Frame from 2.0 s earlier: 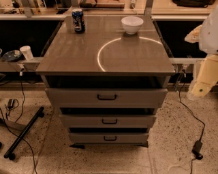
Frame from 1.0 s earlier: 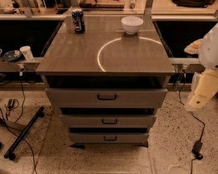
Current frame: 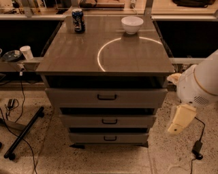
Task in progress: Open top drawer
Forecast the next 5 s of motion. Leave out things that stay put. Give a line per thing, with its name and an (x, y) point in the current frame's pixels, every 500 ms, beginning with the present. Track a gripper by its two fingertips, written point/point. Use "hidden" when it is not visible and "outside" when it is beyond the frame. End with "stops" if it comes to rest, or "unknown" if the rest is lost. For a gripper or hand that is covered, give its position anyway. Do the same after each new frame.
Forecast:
robot gripper with yellow fingers: (167, 79)/(168, 134) (160, 90)/(161, 143) (155, 99)/(155, 152) (152, 104)/(152, 156) (151, 107)/(150, 159) (150, 108)/(149, 159) (149, 108)/(149, 158) (145, 101)/(144, 146) (142, 93)/(141, 135) (140, 89)/(140, 127) (139, 90)/(142, 126)

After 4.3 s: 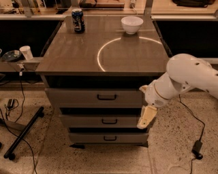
robot gripper with yellow fingers: (140, 89)/(139, 127) (140, 89)/(141, 126) (139, 90)/(143, 125) (139, 90)/(144, 125) (139, 88)/(143, 122) (139, 83)/(142, 116) (138, 81)/(141, 111) (136, 80)/(136, 112) (134, 81)/(134, 112) (132, 82)/(132, 113) (129, 86)/(128, 108)

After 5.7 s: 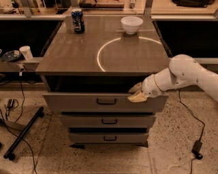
robot gripper with yellow fingers: (128, 92)/(128, 98) (129, 94)/(128, 101) (129, 95)/(128, 101) (129, 96)/(129, 102) (130, 98)/(130, 103) (136, 94)/(136, 113) (141, 87)/(144, 122) (141, 87)/(144, 123) (139, 86)/(143, 122) (139, 87)/(143, 124) (142, 91)/(144, 129)

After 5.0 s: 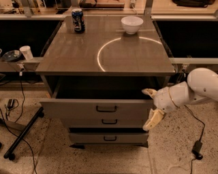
gray drawer with black handle: (106, 99) (106, 99) (106, 100) (106, 101) (106, 101) (106, 103) (106, 105) stops
robot gripper with yellow fingers: (142, 91)/(144, 129) (144, 94)/(145, 133) (148, 98)/(153, 138) (149, 99)/(153, 139) (150, 100)/(155, 141) (153, 104)/(157, 146) (155, 108)/(160, 152) (155, 112)/(161, 162) (156, 114)/(162, 165) (152, 109)/(158, 158) (143, 102)/(150, 146)

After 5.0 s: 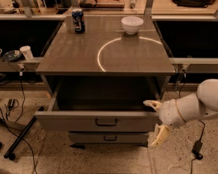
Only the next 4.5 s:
gray drawer with black handle: (106, 105) (106, 105) (106, 105) (106, 106) (105, 107) (105, 109) (105, 111) (105, 113) (105, 114) (105, 115)
robot gripper with yellow fingers: (143, 102)/(150, 146) (140, 101)/(144, 146) (139, 103)/(143, 149) (139, 107)/(143, 155) (140, 110)/(145, 160) (146, 116)/(153, 168) (152, 120)/(161, 173) (155, 119)/(165, 173) (159, 117)/(169, 173) (161, 116)/(172, 173)

